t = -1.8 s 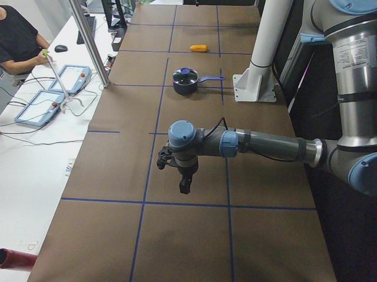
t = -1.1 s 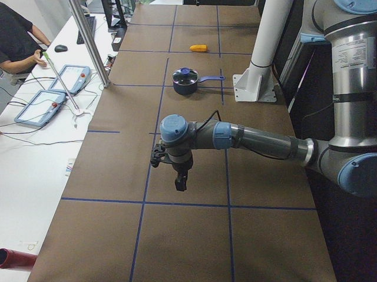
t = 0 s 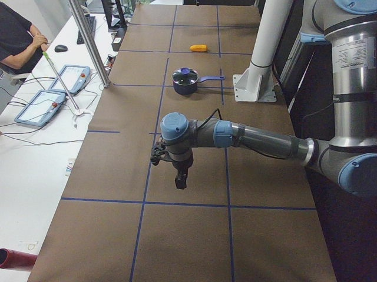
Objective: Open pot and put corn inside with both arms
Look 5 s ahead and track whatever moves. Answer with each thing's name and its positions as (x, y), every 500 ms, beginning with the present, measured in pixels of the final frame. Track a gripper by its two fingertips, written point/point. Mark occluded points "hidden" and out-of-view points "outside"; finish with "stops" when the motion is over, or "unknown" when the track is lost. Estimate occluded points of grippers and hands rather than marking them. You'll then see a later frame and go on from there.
glass lid with blue knob: (185, 75) (185, 75) (185, 75) (185, 75) (185, 75) (185, 75) (185, 75) (185, 75) (183, 74) (184, 84) (187, 103)
left gripper: (180, 189)/(183, 187) (179, 183)/(181, 181) (178, 174)/(180, 173) (174, 126)/(175, 124) (177, 106)/(179, 104) (182, 89)/(183, 86) (186, 73)/(186, 70) (185, 73)/(185, 70) (183, 71)/(183, 68) (184, 81)/(184, 79) (186, 101)/(188, 98)

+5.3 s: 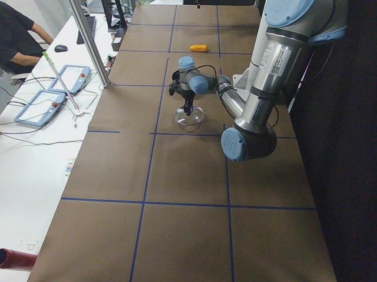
yellow corn cob: (199, 48) (199, 48) (199, 48) (199, 48) (199, 48) (199, 48) (197, 52) (196, 57) (194, 62) hidden hidden
left gripper: (188, 114)/(190, 110) (189, 116)/(191, 113) (186, 120)/(188, 117) (182, 124)/(184, 121) (179, 128)/(180, 125) (178, 128)/(180, 125) (178, 128)/(180, 125) (179, 127)/(180, 124) (179, 127)/(180, 124) (179, 126)/(180, 124) (177, 130)/(179, 128)
right gripper: (199, 9)/(199, 7) (199, 9)/(199, 7) (198, 20)/(198, 18) (197, 34)/(197, 31) (197, 47)/(197, 44) (198, 50)/(198, 47) (197, 53)/(197, 50) (195, 58)/(195, 55) (193, 63)/(193, 60) stops

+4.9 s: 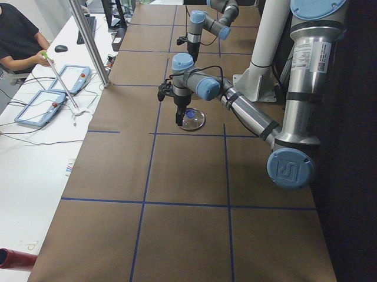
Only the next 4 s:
left gripper: (179, 126)/(180, 124) (170, 147)/(172, 145) (161, 168)/(164, 166) (154, 185)/(158, 184) (161, 190)/(165, 189) (168, 195)/(171, 194) (172, 198)/(174, 196) (175, 200)/(176, 198) (178, 202)/(178, 199)
right gripper: (192, 67)/(193, 64) (192, 47)/(192, 45) (192, 28)/(192, 26) (192, 12)/(192, 11) outside outside outside outside outside

